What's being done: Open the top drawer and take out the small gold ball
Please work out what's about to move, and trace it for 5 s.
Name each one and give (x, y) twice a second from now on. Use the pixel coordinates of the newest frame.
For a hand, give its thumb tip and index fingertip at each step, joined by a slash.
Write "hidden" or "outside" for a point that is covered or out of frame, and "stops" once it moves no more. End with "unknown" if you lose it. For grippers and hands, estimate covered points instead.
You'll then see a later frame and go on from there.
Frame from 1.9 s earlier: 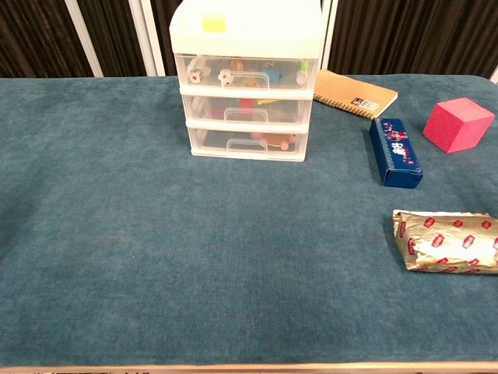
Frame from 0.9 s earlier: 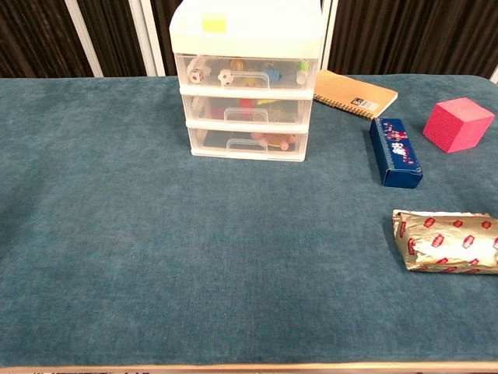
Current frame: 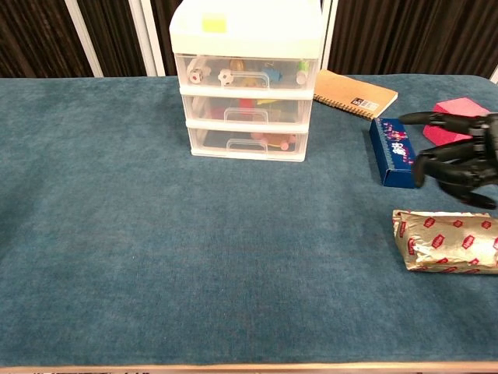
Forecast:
black five-fingered robot hand: (419, 184)/(401, 119) (323, 161)/(312, 99) (280, 151)/(277, 94) (253, 141)/(255, 89) (242, 135)/(245, 86) (233, 133)/(237, 85) (226, 131)/(231, 85) (220, 128)/(224, 83) (216, 129)/(221, 83) (212, 130)/(218, 84) (211, 129)/(216, 84)

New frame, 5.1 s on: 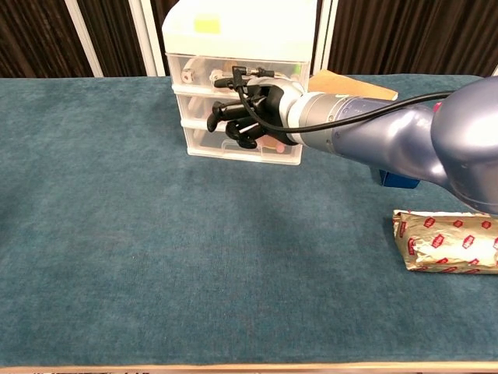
small gold ball: (230, 67) (229, 68) (227, 70) (226, 71) (224, 72) (222, 74) stops
clear plastic drawer with small toys: (240, 65) (240, 66) (238, 68) (237, 69) (235, 69) (233, 71) (232, 72) stops
black five-fingered robot hand: (211, 129)/(216, 84) (210, 132)/(214, 86) (207, 135)/(210, 87) (206, 137)/(208, 89) (203, 138)/(205, 90) (199, 142)/(200, 93) (200, 143)/(201, 93) (204, 143)/(203, 95) (205, 143)/(204, 94) (218, 138)/(213, 86) (253, 114)/(226, 63)

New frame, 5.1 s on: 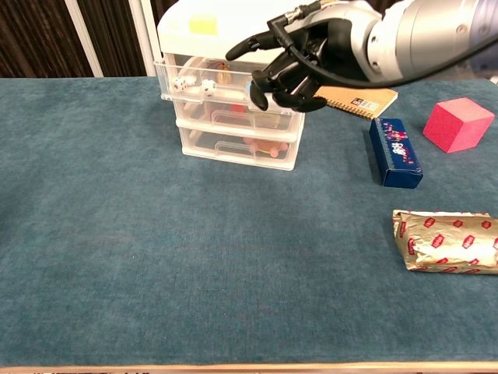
small gold ball: (224, 77) (224, 77) (224, 77) (222, 78) (220, 79) (218, 82) (217, 86) (215, 89) (213, 92) (211, 95) (210, 100)
clear plastic drawer with small toys: (234, 75) (234, 75) (234, 75) (233, 77) (232, 79) (230, 82) (229, 85) (228, 89) (226, 93) (225, 96) (224, 101)
black five-fingered robot hand: (263, 107)/(229, 57) (268, 86)/(226, 56) (264, 83)/(226, 61) (254, 95)/(217, 74) (245, 96)/(210, 76) (238, 96)/(202, 79) (240, 100)/(202, 84) (240, 105)/(199, 93) (239, 106)/(197, 96) (239, 108)/(196, 100) (241, 113)/(196, 106)

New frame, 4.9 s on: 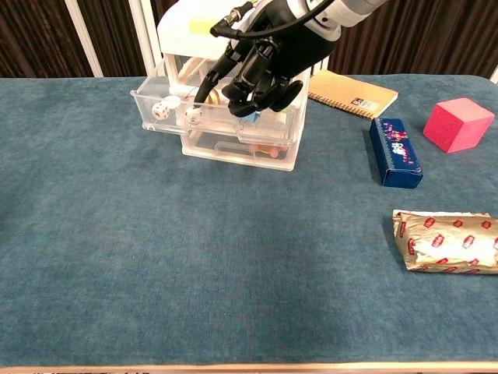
black five-fingered robot hand: (240, 112)/(196, 105) (241, 117)/(197, 110) (237, 103)/(195, 94) (231, 62)/(196, 32) (221, 55)/(189, 16) (207, 79)/(181, 45) (201, 85)/(182, 58) (207, 93)/(190, 66) (216, 101)/(200, 74) (216, 105)/(202, 77) (212, 108)/(198, 82)

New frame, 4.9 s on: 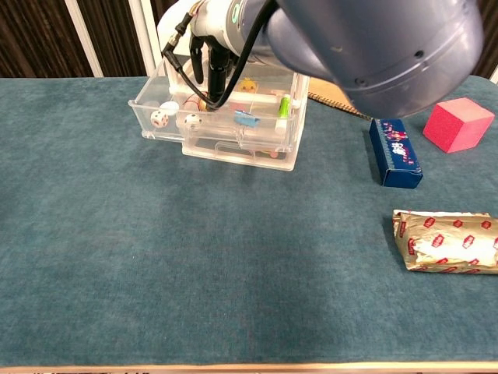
black five-fingered robot hand: (212, 108)/(199, 80) (209, 110)/(195, 87) (205, 114)/(194, 91) (203, 112)/(194, 91) (202, 110)/(193, 91) (205, 110)/(196, 92) (207, 111)/(199, 93) (210, 114)/(201, 94) (212, 116)/(202, 95) stops

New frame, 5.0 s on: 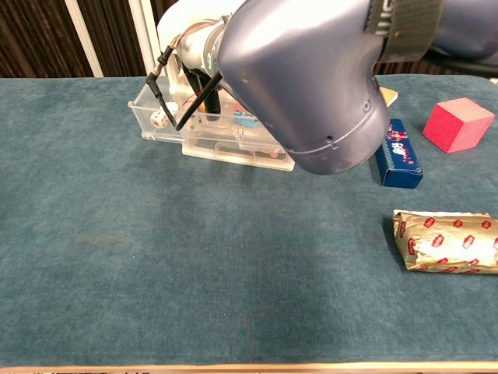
small gold ball: (207, 104) (206, 104) (206, 105) (206, 105) (205, 104) (206, 94) (230, 69) (306, 53) (386, 94) (405, 165) (392, 192)
black five-fingered robot hand: (212, 118)/(201, 96) (211, 118)/(200, 96) (210, 118)/(199, 96) (210, 119)/(200, 97) (210, 118)/(199, 96) (210, 107)/(199, 85) (234, 79)/(221, 59) (312, 62)/(299, 42) (395, 103)/(385, 83) (413, 175)/(404, 155) (397, 203)/(392, 183)

